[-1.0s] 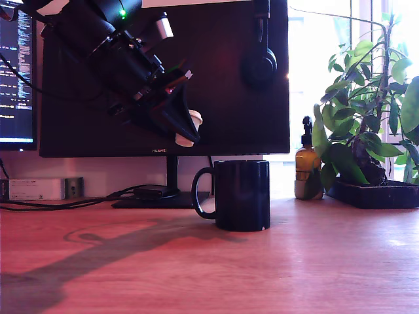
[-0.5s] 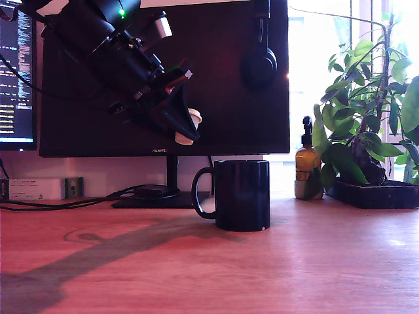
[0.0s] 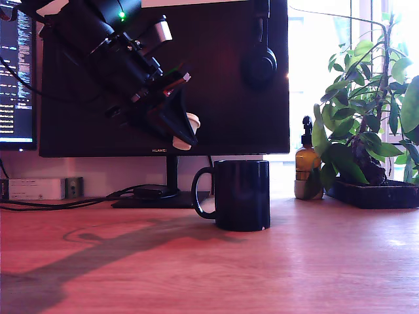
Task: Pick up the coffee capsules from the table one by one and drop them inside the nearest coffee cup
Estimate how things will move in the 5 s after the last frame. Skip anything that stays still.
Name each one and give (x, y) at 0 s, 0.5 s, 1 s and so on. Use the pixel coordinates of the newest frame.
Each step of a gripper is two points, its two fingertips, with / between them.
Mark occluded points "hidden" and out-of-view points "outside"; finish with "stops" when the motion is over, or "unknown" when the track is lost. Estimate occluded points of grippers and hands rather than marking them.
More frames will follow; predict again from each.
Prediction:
white coffee capsule: (186, 132) (195, 123) (215, 131) (235, 138) (242, 142) hidden hidden hidden hidden hidden hidden
gripper: (185, 147)/(196, 144) (192, 138)/(204, 135) (221, 149)/(233, 146) (240, 151)/(251, 149) (240, 156)/(252, 155) (237, 157)/(249, 156) (220, 158)/(255, 157) (224, 159)/(249, 159) (246, 157)/(247, 156) (194, 130)/(194, 130) (93, 131)/(94, 131)

